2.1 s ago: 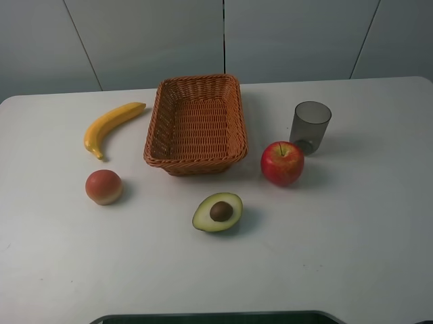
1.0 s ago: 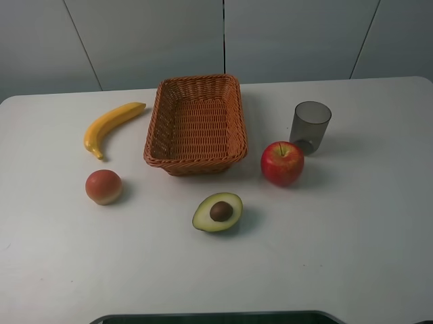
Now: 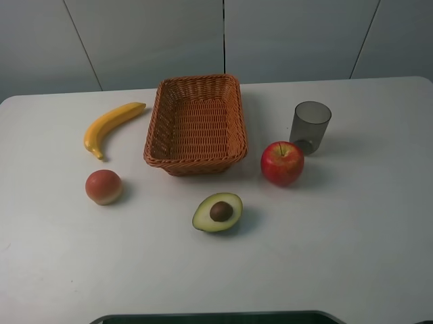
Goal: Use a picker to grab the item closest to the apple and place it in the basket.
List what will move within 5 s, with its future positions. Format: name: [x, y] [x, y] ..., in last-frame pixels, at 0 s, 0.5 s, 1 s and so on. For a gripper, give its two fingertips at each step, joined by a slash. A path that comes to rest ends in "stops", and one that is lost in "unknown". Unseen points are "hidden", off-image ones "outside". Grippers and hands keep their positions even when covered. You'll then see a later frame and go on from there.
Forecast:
translucent gray plastic cup: [311, 128] [311, 128] [311, 128] [311, 128] [311, 128] [311, 128] [315, 127] [315, 127] [322, 102] [318, 81] [269, 77]
black two-finger gripper: outside outside [323, 102]/[380, 106] [307, 112]/[359, 117] [304, 121]/[354, 127] [314, 135]/[338, 140] [323, 136]/[328, 138] [323, 136]/[328, 138] [332, 112]/[338, 113] [329, 91]/[335, 93] [278, 88]/[284, 90]

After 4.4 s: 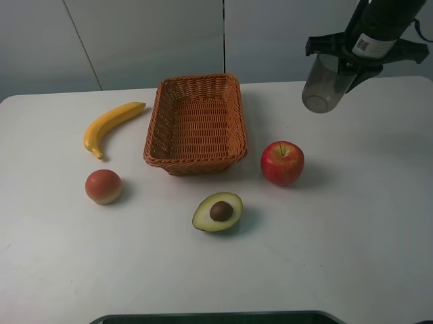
translucent gray plastic cup: [327, 82] [279, 78] [230, 74] [211, 80] [210, 93] [206, 103] stops
black two-finger gripper: [340, 91]/[346, 93] [289, 89]/[294, 90] [238, 86]/[243, 88] [217, 91]/[222, 92] [216, 101]/[221, 102] [207, 111]/[231, 97] [207, 92]/[245, 70] outside outside outside outside

